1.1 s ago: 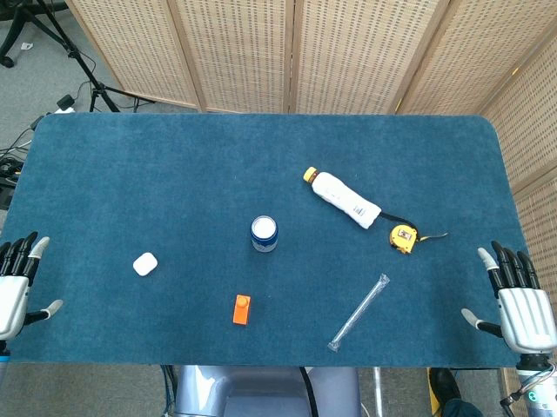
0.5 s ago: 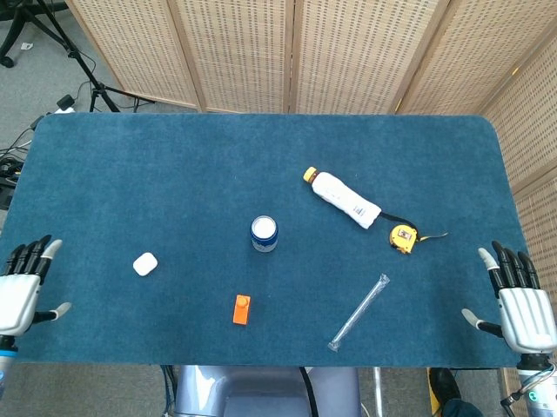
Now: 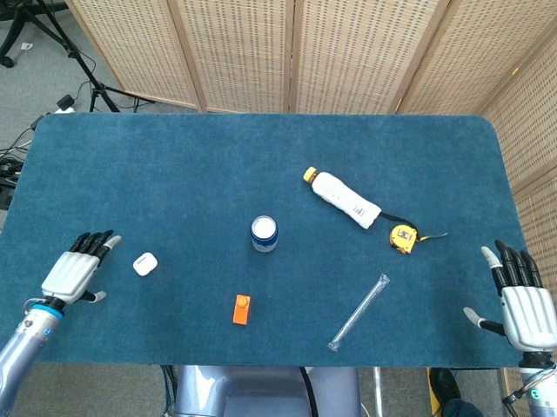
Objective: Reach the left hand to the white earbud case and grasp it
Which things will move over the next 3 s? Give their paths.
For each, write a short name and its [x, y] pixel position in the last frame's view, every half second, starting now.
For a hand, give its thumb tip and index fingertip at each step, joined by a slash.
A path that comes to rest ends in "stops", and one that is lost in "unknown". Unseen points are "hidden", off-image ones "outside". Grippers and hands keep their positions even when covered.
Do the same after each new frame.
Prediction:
white earbud case: [145, 264] [145, 265] [144, 267] [147, 253] [175, 220] [219, 226] [231, 231]
left hand: [104, 294]/[119, 237] [126, 280]/[143, 242] [136, 279]/[151, 252] [144, 265]/[155, 240] [176, 234]/[181, 207] [221, 239]/[223, 215] [233, 244]/[235, 220]
right hand: [465, 308]/[483, 248] [468, 306]/[489, 245] [470, 305]/[490, 244] [472, 305]/[493, 243] [475, 303]/[499, 241] stops

